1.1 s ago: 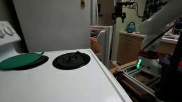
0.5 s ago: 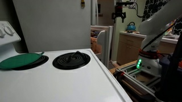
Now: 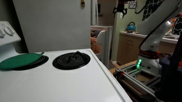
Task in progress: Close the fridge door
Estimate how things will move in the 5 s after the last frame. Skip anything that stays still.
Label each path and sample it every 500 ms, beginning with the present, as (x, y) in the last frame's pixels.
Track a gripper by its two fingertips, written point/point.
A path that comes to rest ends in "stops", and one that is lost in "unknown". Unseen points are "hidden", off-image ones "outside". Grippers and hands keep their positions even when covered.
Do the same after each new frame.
white fridge door: (102, 47) (102, 47) (102, 47) (102, 47) (102, 47) (102, 47) (102, 47) (101, 47) (100, 47) (99, 48) (97, 48)
gripper: (123, 18)/(115, 18) (122, 18)/(115, 17) (120, 19)/(113, 18) (118, 22)/(111, 20) (116, 25)/(110, 22) (116, 25)/(110, 23) (115, 28)/(109, 26) (114, 29)/(109, 27) (113, 30)/(107, 27) (109, 30)/(104, 27) (109, 30)/(104, 27)

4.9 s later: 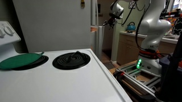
white fridge door: (97, 48) (96, 48) (95, 48) (95, 48) (94, 48) stops
gripper: (109, 30)/(104, 27) (106, 28)/(101, 25) (101, 30)/(97, 26) (97, 31)/(94, 27) (95, 31)/(92, 27) (93, 31)/(91, 28) (95, 32)/(92, 28) (103, 30)/(99, 26) (111, 27)/(107, 23) (113, 25)/(109, 19) (114, 24)/(111, 18)

